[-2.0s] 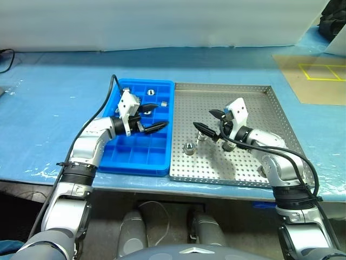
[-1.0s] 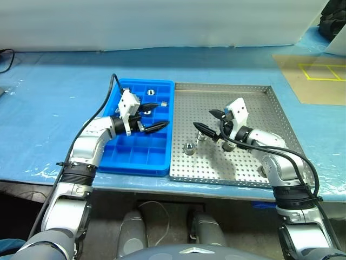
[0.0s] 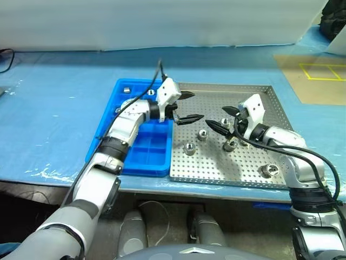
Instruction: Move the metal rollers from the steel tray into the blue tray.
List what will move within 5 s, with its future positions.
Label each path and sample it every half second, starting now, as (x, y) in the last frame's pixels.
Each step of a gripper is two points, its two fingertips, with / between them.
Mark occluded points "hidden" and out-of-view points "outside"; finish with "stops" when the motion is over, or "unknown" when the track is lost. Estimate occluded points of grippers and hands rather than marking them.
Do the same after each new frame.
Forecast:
metal roller: (203, 135) (201, 134) (197, 133) (196, 131) (191, 122) (152, 106) (121, 118) (117, 122) (113, 126) (121, 132) hidden
metal roller: (190, 148) (188, 148) (184, 148) (183, 149) (182, 149) (184, 150) (196, 150) (196, 150) (197, 149) (198, 149) (192, 148)
metal roller: (230, 145) (227, 144) (223, 143) (221, 143) (220, 142) (220, 142) hidden hidden hidden hidden (234, 145)
metal roller: (225, 123) (222, 122) (218, 121) (216, 121) (215, 120) (215, 120) hidden hidden hidden hidden hidden
metal roller: (245, 140) (243, 138) (240, 136) (239, 135) (238, 134) hidden (258, 143) (259, 143) (259, 143) hidden (251, 141)
metal roller: (270, 171) (266, 168) (261, 165) hidden hidden (262, 167) (281, 177) (281, 176) (282, 176) (283, 177) (273, 172)
left gripper: (195, 95)/(204, 116) (201, 120)/(207, 136) (196, 128)/(200, 142) (198, 128)/(202, 139) (195, 117)/(198, 128) (159, 100)/(162, 112) (126, 110)/(131, 123) (121, 114)/(127, 126) (115, 119)/(122, 129) (118, 112)/(132, 128) (184, 80)/(196, 100)
right gripper: (222, 108)/(205, 120) (234, 118)/(215, 130) (238, 125)/(217, 134) (240, 126)/(219, 134) (230, 120)/(210, 130) (191, 103)/(176, 117) (156, 102)/(146, 120) (157, 104)/(147, 122) (158, 106)/(149, 123) (167, 105)/(156, 122) (212, 95)/(195, 110)

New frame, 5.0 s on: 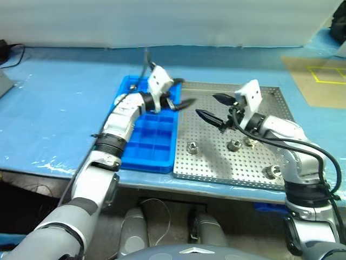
metal roller: hidden hidden hidden hidden hidden hidden (108, 137) (119, 132) hidden hidden hidden
metal roller: (192, 148) (179, 146) (178, 145) (175, 144) (172, 145) (158, 128) (131, 108) (127, 110) (134, 117) (133, 120) (132, 122)
metal roller: (234, 145) (218, 138) (216, 137) (212, 136) (208, 135) (213, 137) (221, 140) hidden (234, 146) stops
metal roller: hidden (212, 118) (209, 117) (205, 116) (201, 115) (201, 115) hidden hidden hidden hidden (229, 122)
metal roller: (251, 141) (235, 131) (232, 130) (228, 128) (224, 127) (223, 126) hidden hidden hidden hidden (250, 140)
metal roller: (273, 172) (256, 159) (253, 157) (248, 156) (244, 154) (244, 153) hidden hidden hidden hidden (274, 171)
left gripper: (184, 80)/(196, 100) (195, 122)/(191, 144) (188, 126)/(183, 145) (182, 133)/(178, 148) (176, 139)/(173, 151) (163, 122)/(160, 135) (133, 101)/(135, 113) (128, 104)/(134, 114) (145, 106)/(150, 117) (167, 95)/(174, 110) (189, 83)/(197, 102)
right gripper: (212, 95)/(195, 110) (243, 112)/(219, 122) (242, 113)/(218, 122) (241, 113)/(217, 122) (238, 113)/(215, 121) (216, 104)/(195, 115) (179, 93)/(165, 109) (164, 92)/(152, 110) (174, 94)/(160, 111) (195, 96)/(181, 113) (216, 99)/(201, 114)

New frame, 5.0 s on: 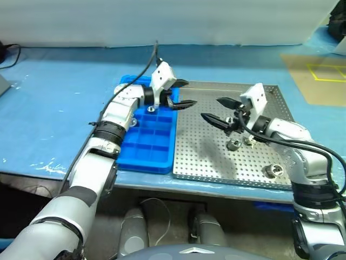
metal roller: hidden hidden hidden (82, 155) (80, 157) (79, 157) (80, 157) hidden hidden (122, 131) hidden
metal roller: (132, 122) hidden hidden (102, 135) (101, 136) (99, 137) (101, 136) hidden (143, 120) stops
metal roller: (234, 145) (224, 143) (212, 141) (201, 139) (195, 134) (188, 127) (174, 123) (145, 127) (123, 135) (122, 147) (130, 149)
metal roller: (229, 122) (219, 120) (208, 117) (196, 114) (194, 114) (193, 113) (195, 114) hidden hidden hidden hidden
metal roller: (250, 140) (240, 135) (230, 129) (220, 124) (217, 124) (215, 124) (216, 125) hidden hidden hidden hidden
metal roller: (274, 171) (265, 164) (255, 156) (244, 148) (241, 148) (240, 147) (242, 147) hidden hidden hidden hidden
left gripper: (189, 83)/(197, 102) (203, 102)/(210, 120) (208, 117)/(215, 132) (212, 132)/(220, 145) (206, 127)/(212, 141) (200, 121)/(203, 134) (186, 118)/(188, 131) (157, 120)/(160, 134) (134, 126)/(138, 140) (131, 137)/(135, 152) (137, 127)/(143, 146)
right gripper: (216, 99)/(201, 114) (237, 105)/(217, 117) (250, 109)/(226, 120) (262, 113)/(236, 122) (254, 111)/(230, 121) (246, 109)/(222, 119) (231, 105)/(209, 116) (182, 101)/(169, 118) (156, 103)/(150, 124) (154, 105)/(147, 126) (163, 101)/(155, 121)

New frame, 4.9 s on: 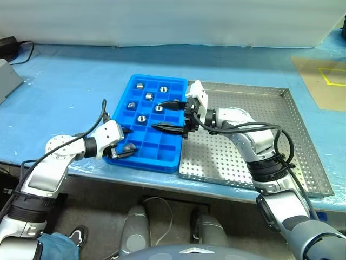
metal roller: (142, 119) hidden hidden hidden hidden hidden hidden (131, 121) (138, 119) stops
metal roller: hidden hidden (232, 122) (228, 121) (225, 121) (210, 116) (192, 109) (173, 103) (161, 118) (154, 126) (152, 134)
metal roller: hidden hidden (252, 140) hidden hidden hidden hidden hidden (259, 138) stops
left gripper: (133, 131)/(139, 149) (153, 113)/(159, 131) (175, 96)/(182, 113) (183, 100)/(190, 117) (187, 102)/(194, 118) (175, 103)/(181, 120) (160, 104)/(165, 122) (145, 105)/(149, 123) (115, 104)/(123, 121) (115, 106)/(124, 122) (121, 107)/(129, 124)
right gripper: (158, 105)/(151, 125) (182, 86)/(170, 103) (209, 70)/(190, 82) (223, 103)/(207, 108) (223, 115)/(209, 118) (207, 111)/(195, 115) (188, 104)/(179, 111) (169, 97)/(162, 106) (157, 114)/(151, 123) (152, 121)/(144, 130) (153, 117)/(144, 127)

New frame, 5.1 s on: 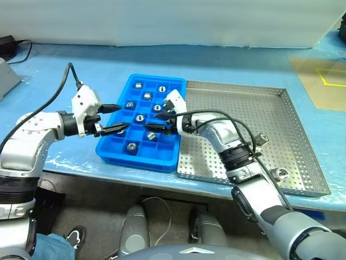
metal roller: (120, 131) hidden hidden hidden hidden hidden (106, 137) (116, 132) (121, 131) (119, 131) (116, 132)
metal roller: (132, 148) (126, 150) (116, 154) (118, 153) (117, 153) (117, 153) (119, 152) (128, 148) (133, 147) (131, 147) (129, 148)
metal roller: (152, 136) (145, 136) (137, 138) (139, 137) (138, 137) (138, 137) (140, 137) (150, 134) (154, 133) (152, 134) (150, 134)
metal roller: (262, 139) (252, 135) (238, 129) (240, 130) (236, 128) (229, 125) (185, 104) (159, 122) (161, 113) (168, 114) (165, 125)
metal roller: (281, 174) (273, 168) (261, 161) (261, 161) (260, 161) (260, 161) hidden hidden (282, 174) (280, 173) (277, 171)
left gripper: (122, 107)/(130, 124) (156, 108)/(160, 126) (188, 111)/(189, 129) (184, 113)/(186, 131) (182, 115)/(184, 134) (181, 117)/(183, 135) (156, 108)/(159, 126) (125, 106)/(134, 122) (128, 107)/(136, 125) (135, 103)/(142, 120) (137, 105)/(144, 122)
right gripper: (154, 116)/(144, 126) (196, 113)/(184, 120) (241, 118)/(224, 123) (241, 120)/(227, 122) (235, 121)/(221, 124) (226, 118)/(215, 121) (176, 96)/(169, 103) (146, 118)/(143, 127) (153, 108)/(148, 115) (161, 108)/(156, 115) (166, 106)/(156, 119)

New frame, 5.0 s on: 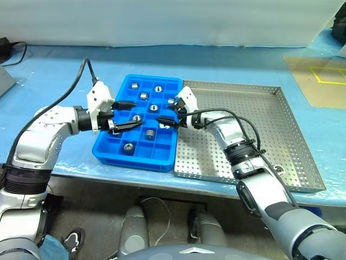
metal roller: (116, 132) (117, 131) hidden hidden hidden hidden hidden hidden (105, 138) (114, 133) (117, 132)
metal roller: (137, 119) (137, 119) (125, 122) hidden hidden hidden hidden hidden hidden (137, 119) (137, 119)
metal roller: (129, 148) (129, 148) (119, 153) (117, 153) (117, 154) (118, 154) (118, 154) (117, 154) (119, 153) (128, 150) (130, 149)
metal roller: (150, 134) (150, 134) (139, 136) (138, 136) (138, 137) (139, 137) (139, 137) (138, 137) (141, 137) (148, 135) (150, 134)
metal roller: (165, 125) (168, 122) (157, 123) hidden hidden hidden hidden hidden (157, 124) (165, 123) (168, 122)
metal roller: (277, 171) (272, 171) (264, 162) (260, 159) (262, 160) (263, 160) (261, 157) (259, 153) (203, 127) (174, 139) (166, 139)
left gripper: (137, 105)/(144, 122) (157, 105)/(162, 122) (182, 113)/(184, 131) (185, 116)/(186, 134) (183, 119)/(184, 137) (182, 120)/(184, 138) (183, 120)/(185, 138) (182, 120)/(184, 138) (158, 110)/(157, 128) (138, 120)/(140, 141) (138, 121)/(140, 143)
right gripper: (166, 106)/(156, 119) (197, 89)/(184, 102) (260, 125)/(242, 135) (271, 135)/(256, 151) (267, 140)/(256, 158) (267, 144)/(258, 163) (263, 150)/(259, 161) (259, 146)/(255, 157) (203, 120)/(200, 132) (172, 132)/(172, 144) (166, 133)/(165, 149)

